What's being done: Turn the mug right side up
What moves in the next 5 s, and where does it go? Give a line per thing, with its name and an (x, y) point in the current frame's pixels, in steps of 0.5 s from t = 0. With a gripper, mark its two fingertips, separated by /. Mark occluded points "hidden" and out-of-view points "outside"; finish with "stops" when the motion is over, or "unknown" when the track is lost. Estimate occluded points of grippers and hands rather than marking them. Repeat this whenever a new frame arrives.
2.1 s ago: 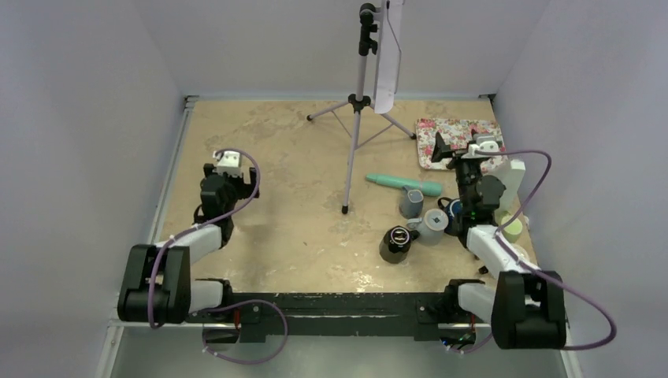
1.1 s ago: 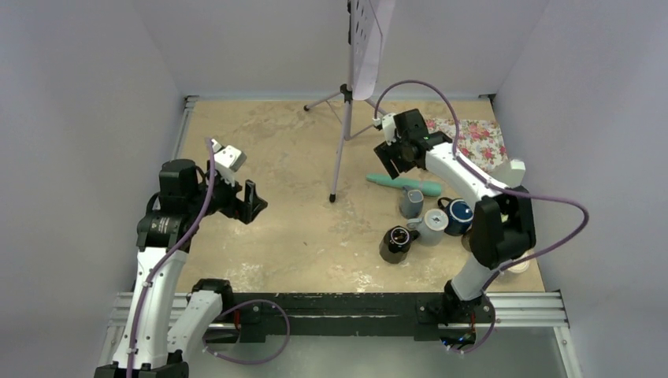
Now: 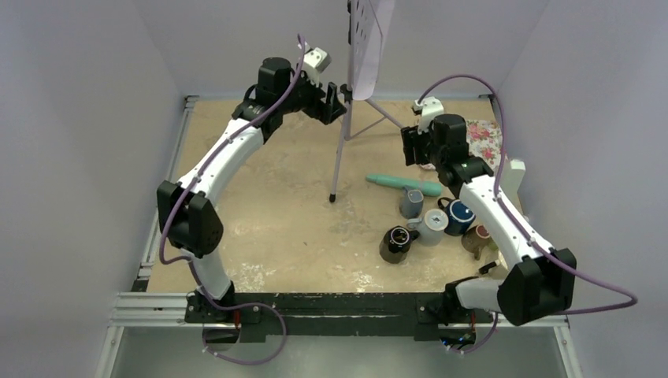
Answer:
white music stand on tripod: (358, 81) (353, 82) (343, 83) (245, 108) (205, 123) (191, 109) (182, 107) stops
robot's left gripper: (327, 96)/(346, 110) (349, 62)/(364, 75) (355, 64)/(359, 68) (238, 106)/(244, 108) (208, 139)/(215, 142) (201, 123)/(208, 125) (195, 131)/(217, 139) (193, 152)/(218, 160) (226, 201)/(240, 216) (257, 233)/(257, 253) (315, 208)/(318, 226)
robot's right gripper: (404, 149)/(424, 142) (403, 152)/(424, 146) (408, 150)/(429, 144) (404, 144)/(424, 136) (402, 141)/(423, 130) (400, 148)/(420, 136) (399, 149)/(420, 136) (397, 156)/(417, 141) (398, 155)/(419, 139) (399, 158)/(420, 142) (397, 163)/(417, 153)

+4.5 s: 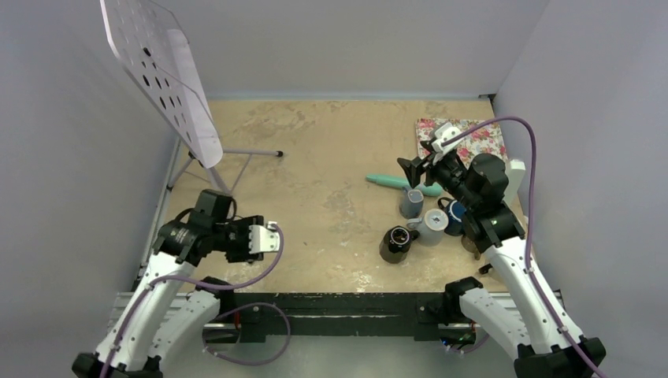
small blue-gray mug: (411, 203) (411, 203) (411, 203) (411, 203) (412, 206) (388, 170) (373, 166) (368, 168) (364, 169) (352, 184) (331, 212)
teal toy microphone: (405, 185) (405, 185) (405, 185) (406, 179) (407, 171) stops
robot's left gripper: (258, 233)/(258, 252) (315, 208)/(318, 226) (327, 212)/(335, 227) (321, 211)/(331, 225) (318, 210)/(330, 224) (326, 195)/(338, 210) (339, 173)/(350, 187) (348, 168)/(357, 182) (356, 170)/(358, 175) (348, 186)/(349, 188) (323, 224)/(323, 226)
robot's right gripper: (399, 158)/(420, 142) (397, 164)/(417, 154) (402, 174)/(414, 168) (401, 193)/(409, 189) (404, 197)/(406, 196) (381, 140)/(383, 138) (369, 151)/(371, 149) (368, 149)/(369, 147) (359, 153)/(360, 151) (352, 166)/(358, 155) (333, 160)/(354, 147)

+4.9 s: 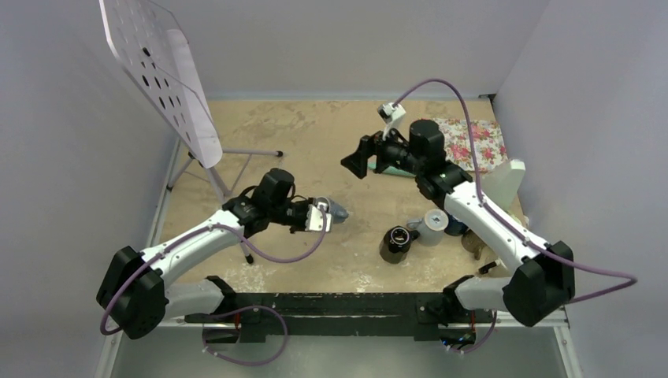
small blue-gray mug: (332, 212) (325, 212) (326, 209) (341, 191) (394, 141) (428, 114) stops
robot's left gripper: (326, 221)/(326, 223) (319, 222)/(318, 224) (317, 220)/(316, 221) (324, 194)/(317, 225) (312, 191)/(321, 224) (307, 201)/(317, 233) (307, 199)/(317, 231) (308, 200)/(318, 231) (309, 200)/(318, 232) stops
robot's right gripper: (341, 162)/(361, 149) (314, 201)/(332, 188) (315, 201)/(324, 194) (334, 193)/(335, 192) (412, 122)/(414, 122) (436, 111)/(438, 111) (443, 120)/(445, 121) (441, 120)/(442, 120) (439, 120)/(440, 120) (426, 109)/(445, 113) (408, 149)/(429, 152)

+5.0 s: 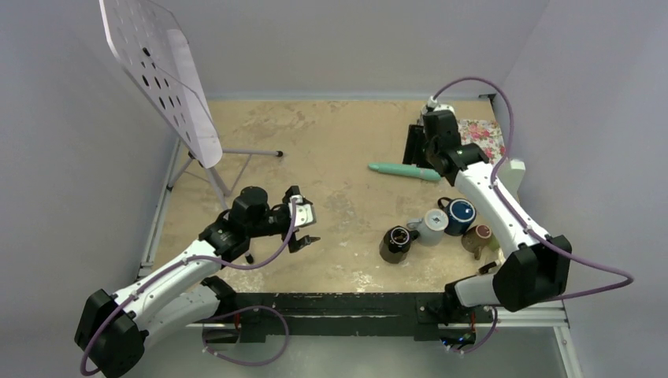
black mug: (397, 244) (397, 245) (397, 247) (396, 248) (392, 249) (385, 248) (381, 250) (372, 226) (366, 214) (364, 203) (354, 203)
robot's left gripper: (312, 205)/(320, 237) (310, 210)/(317, 244) (310, 219)/(315, 252) (310, 219)/(315, 253) (310, 220)/(315, 254) (309, 220)/(314, 253) (307, 221)/(313, 254) (307, 219)/(317, 248) (321, 206)/(332, 232) (335, 196)/(340, 226) (340, 200)/(342, 221)
robot's right gripper: (406, 157)/(427, 159) (387, 204)/(405, 207) (392, 220)/(411, 230) (402, 224)/(421, 235) (395, 230)/(411, 239) (377, 224)/(391, 228) (381, 239)/(385, 239) (368, 208)/(372, 208) (360, 194)/(363, 193) (358, 184)/(360, 182) (347, 181)/(349, 178)

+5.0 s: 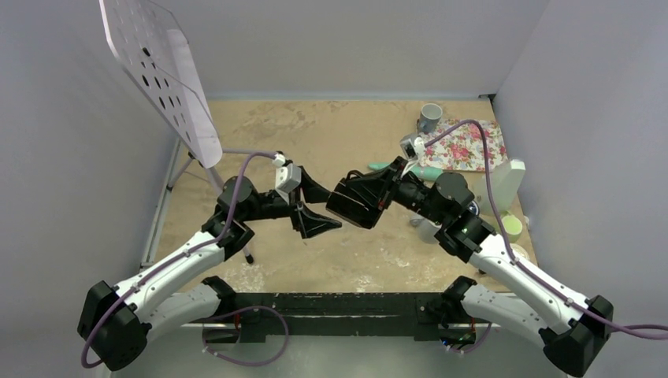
black mug: (354, 203) (349, 202) (318, 223) (314, 224) (328, 218) (396, 154) (441, 127) (458, 119) (453, 118) stops
robot's left gripper: (339, 199)/(342, 222) (339, 216)/(339, 218) (310, 236)/(309, 238) (305, 233)/(304, 235) (315, 204)/(306, 234) (306, 188)/(315, 224) (301, 192)/(316, 224) (298, 190)/(315, 220) stops
robot's right gripper: (348, 181)/(350, 179) (337, 190)/(348, 175) (314, 185)/(340, 173) (308, 216)/(329, 205) (332, 208)/(334, 207) (433, 136)/(435, 137) (484, 113)/(486, 114) (472, 122)/(473, 123) (466, 120)/(468, 122) (464, 120)/(465, 121) (462, 114)/(470, 119)

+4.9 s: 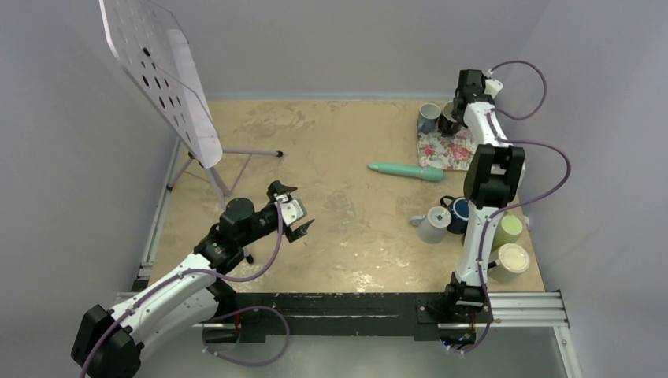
light gray mug: (432, 224) (432, 224) (432, 224) (432, 224) (434, 227) (402, 200) (364, 182) (346, 182) (339, 183) (317, 213) (310, 221)
robot's left gripper: (297, 189)/(313, 218) (297, 188)/(313, 218) (303, 196)/(316, 228) (305, 199)/(316, 232) (304, 199)/(316, 232) (301, 200)/(316, 230) (316, 198)/(327, 229) (332, 185)/(337, 218) (337, 197)/(338, 200) (311, 226)/(310, 229) (301, 228)/(299, 230)
robot's right gripper: (463, 120)/(466, 123) (466, 94)/(481, 103) (405, 161)/(421, 148) (408, 215)/(415, 198) (415, 230)/(420, 215) (399, 202)/(400, 201) (357, 167)/(358, 165) (348, 168)/(349, 165) (338, 167)/(338, 165) (327, 181)/(344, 156) (293, 214)/(315, 197)

